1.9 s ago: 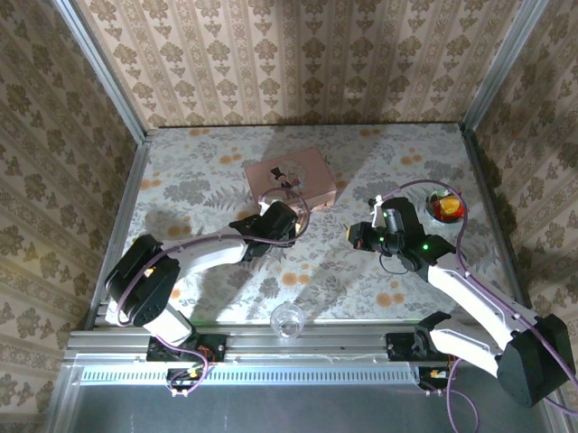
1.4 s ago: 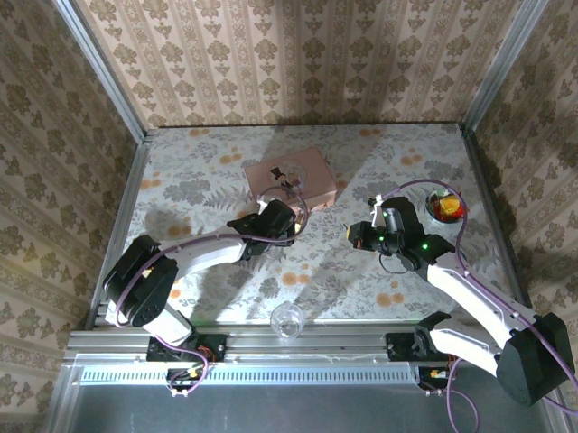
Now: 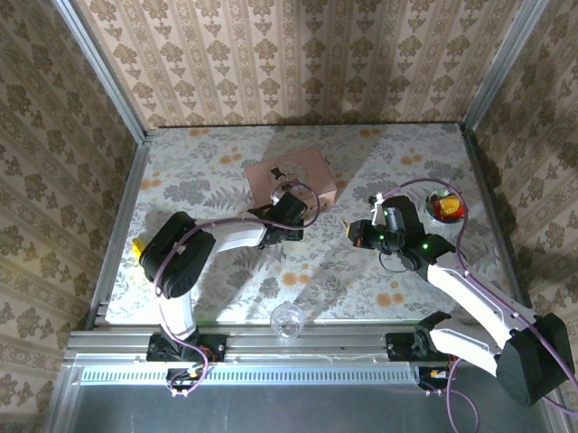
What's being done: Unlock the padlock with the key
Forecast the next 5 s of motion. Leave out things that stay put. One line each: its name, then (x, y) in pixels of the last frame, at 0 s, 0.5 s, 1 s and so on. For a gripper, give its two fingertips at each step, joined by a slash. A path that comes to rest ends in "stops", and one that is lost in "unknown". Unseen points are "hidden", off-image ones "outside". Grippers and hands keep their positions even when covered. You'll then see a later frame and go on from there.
robot's left gripper: (274, 226)/(295, 227) (283, 222)/(302, 224) (285, 221)/(304, 224) (286, 217)/(302, 220) (291, 216)/(300, 218) (293, 217)/(301, 218) (294, 220)/(302, 221) (296, 225)/(304, 225) (297, 226)/(305, 226) (294, 225)/(307, 225) (293, 223)/(310, 222)

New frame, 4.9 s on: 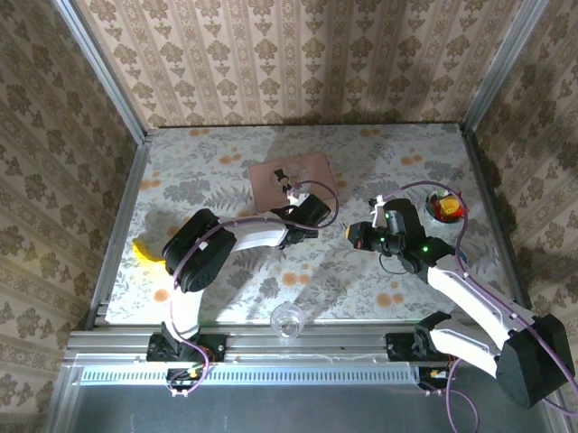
small key: (346, 228) (346, 229) (346, 229) (346, 229) (346, 236) (346, 244) (341, 246) (336, 248) (331, 250) (323, 251) (320, 247)
robot's left gripper: (293, 223)/(309, 223) (294, 222)/(308, 221) (294, 223)/(305, 223) (294, 223)/(305, 223) (296, 223)/(304, 223) (300, 225)/(308, 224) (303, 229)/(310, 226) stops
robot's right gripper: (348, 232)/(349, 232) (349, 233)/(349, 233) (349, 233)/(349, 233) (348, 233)/(349, 233) (348, 233)/(348, 233) (347, 246)/(348, 246) (344, 249)/(345, 249) (340, 251)/(341, 251) (333, 252)/(333, 252) (327, 251)/(327, 251) (321, 247)/(321, 247)

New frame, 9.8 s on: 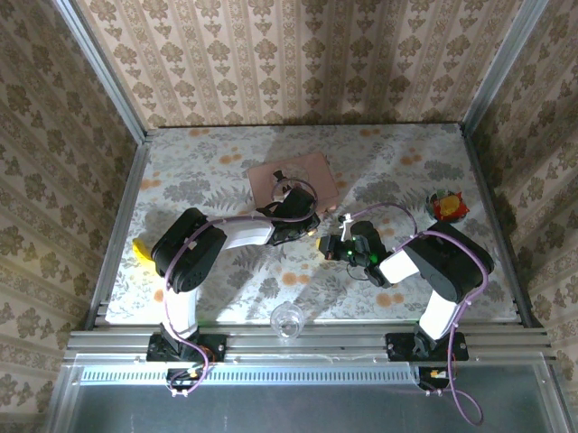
robot's left gripper: (308, 225)/(315, 221) (309, 225)/(315, 221) (309, 223)/(315, 219) (309, 223)/(315, 219) (310, 222)/(316, 218) (311, 221)/(317, 217) (312, 221)/(318, 217) (316, 222)/(321, 218) (317, 222)/(322, 217) (320, 224)/(325, 219) (321, 225)/(326, 220)

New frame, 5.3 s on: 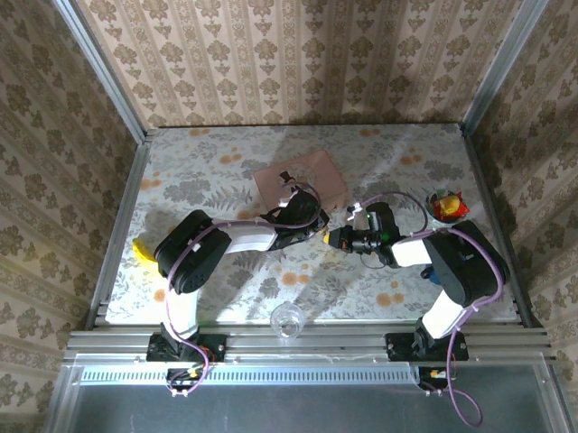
small key: (324, 235) (326, 232) (327, 231) (328, 230) (329, 229) (329, 229) (327, 230) (326, 229) hidden hidden (321, 221)
robot's left gripper: (320, 225)/(326, 220) (321, 225)/(326, 220) (322, 225)/(328, 221) (323, 225)/(328, 221) (323, 226)/(328, 221) (323, 225)/(328, 221) (323, 226)/(328, 221) (320, 226)/(327, 220) (322, 236)/(343, 220) (314, 233)/(331, 218) (305, 230)/(317, 220)
robot's right gripper: (325, 239)/(326, 239) (328, 237)/(329, 237) (330, 234)/(330, 234) (329, 229)/(338, 232) (333, 229)/(339, 230) (328, 232)/(333, 234) (330, 234)/(330, 234) (327, 233)/(328, 233) (326, 232)/(326, 232) (323, 227)/(323, 227) (322, 224)/(323, 224)

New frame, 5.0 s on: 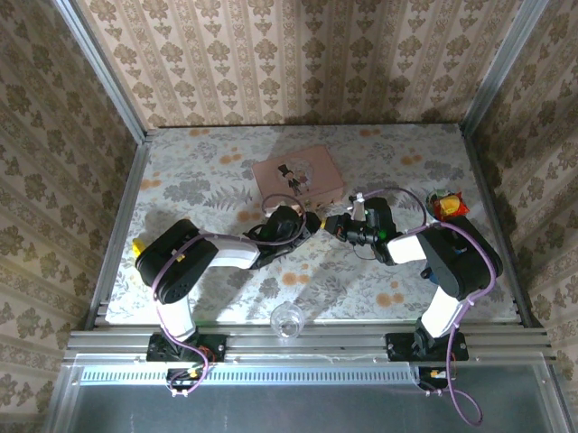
pink case with cartoon figure: (298, 180) (298, 180) (297, 179) (303, 181) (308, 184) (312, 186) (314, 188) stops
robot's left gripper: (305, 230)/(317, 220) (305, 221)/(314, 213) (310, 217)/(317, 211) (315, 213)/(315, 212) (321, 217)/(322, 216) (330, 228)/(332, 227) stops
robot's right gripper: (322, 224)/(323, 224) (322, 222)/(322, 222) (321, 221)/(321, 221) (321, 221)/(321, 222) (326, 225)/(326, 225) (338, 228)/(345, 230) (349, 242)/(359, 242) (342, 248)/(354, 246) (335, 246)/(347, 242) (332, 246)/(343, 242) (329, 243)/(339, 239)

